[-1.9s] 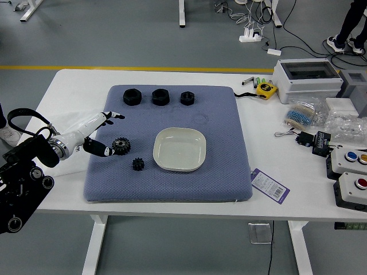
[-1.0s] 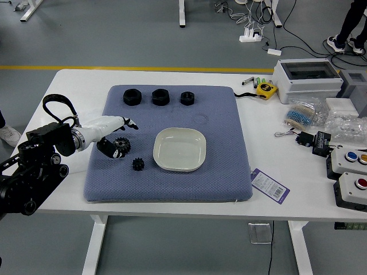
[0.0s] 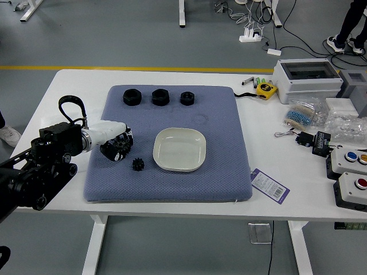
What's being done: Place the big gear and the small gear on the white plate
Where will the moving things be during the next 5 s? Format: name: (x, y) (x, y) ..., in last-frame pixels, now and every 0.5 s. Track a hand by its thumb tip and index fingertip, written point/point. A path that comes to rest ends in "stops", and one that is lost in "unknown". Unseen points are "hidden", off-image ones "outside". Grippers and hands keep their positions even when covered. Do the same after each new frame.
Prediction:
big black gear: (122, 146) (122, 144) (140, 128) (183, 137) (183, 147) (185, 156) stops
white and black robot hand: (122, 158)/(132, 143) (122, 156)/(132, 142) (140, 141)/(151, 126) (182, 152)/(194, 137) (182, 159)/(194, 145) (193, 165)/(197, 139) (171, 149)/(175, 122) (147, 166)/(157, 141) (135, 170)/(147, 153) (135, 169)/(146, 158) (135, 169)/(146, 160)

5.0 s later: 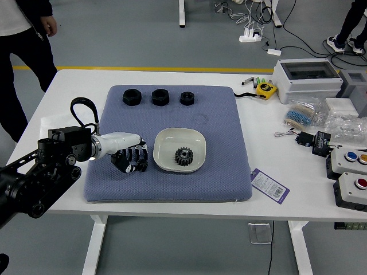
small black gear: (141, 165) (136, 159) (134, 160) (134, 160) (134, 160) (134, 160) (132, 160) (130, 161) (131, 159) (147, 146) (171, 139)
white and black robot hand: (135, 169)/(146, 160) (131, 159)/(140, 152) (129, 154)/(138, 147) (131, 162)/(146, 144) (134, 169)/(148, 150) (132, 166)/(147, 154) (131, 166)/(143, 157) (130, 167)/(141, 158) (131, 164)/(142, 155) (146, 151)/(158, 142) (171, 146)/(182, 136)

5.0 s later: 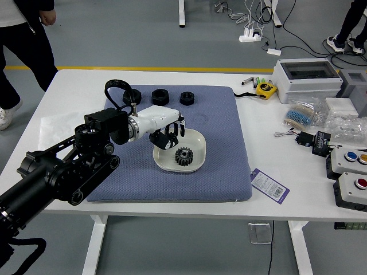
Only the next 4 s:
small black gear: (171, 139) (174, 145) (173, 148) stops
white and black robot hand: (171, 146)/(182, 136) (177, 147)/(186, 132) (183, 144)/(187, 116) (148, 116)/(133, 89) (64, 103)/(56, 95) (61, 101)/(83, 104) (53, 100)/(86, 101) (66, 96)/(85, 93) (75, 103)/(89, 100)

